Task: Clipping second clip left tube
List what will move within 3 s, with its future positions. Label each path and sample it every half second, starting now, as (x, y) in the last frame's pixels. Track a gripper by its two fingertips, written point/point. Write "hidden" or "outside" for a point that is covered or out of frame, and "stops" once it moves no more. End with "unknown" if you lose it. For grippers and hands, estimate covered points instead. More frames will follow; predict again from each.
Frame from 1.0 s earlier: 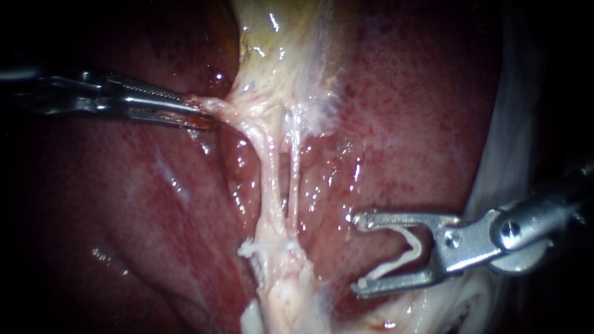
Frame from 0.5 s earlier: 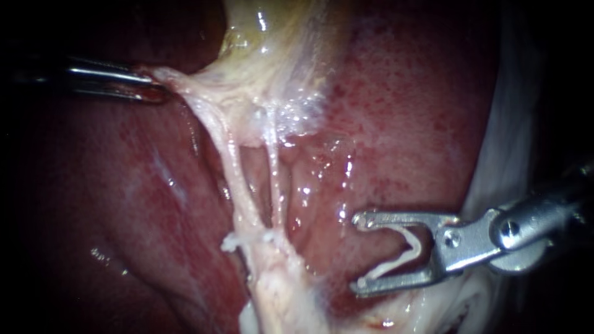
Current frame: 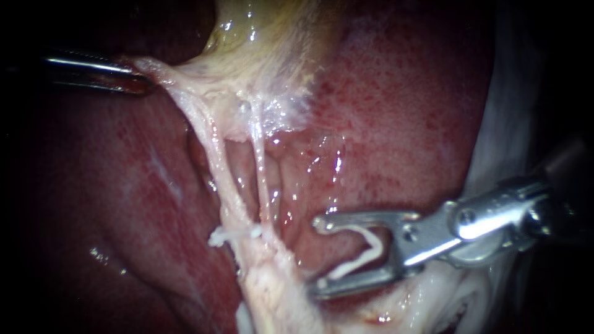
white surgical clip: (355, 252) (289, 217) (274, 227) (247, 231) (236, 233) (227, 248) (223, 256)
left gripper: (152, 78)/(148, 90) (157, 82)/(152, 94) (159, 83)/(154, 95) (160, 83)/(156, 96) stops
right gripper: (315, 223)/(310, 290) (261, 195)/(250, 253) (250, 207)/(235, 260) (225, 210)/(210, 263) (204, 215)/(197, 260) (190, 235)/(186, 278) (187, 250)/(185, 268)

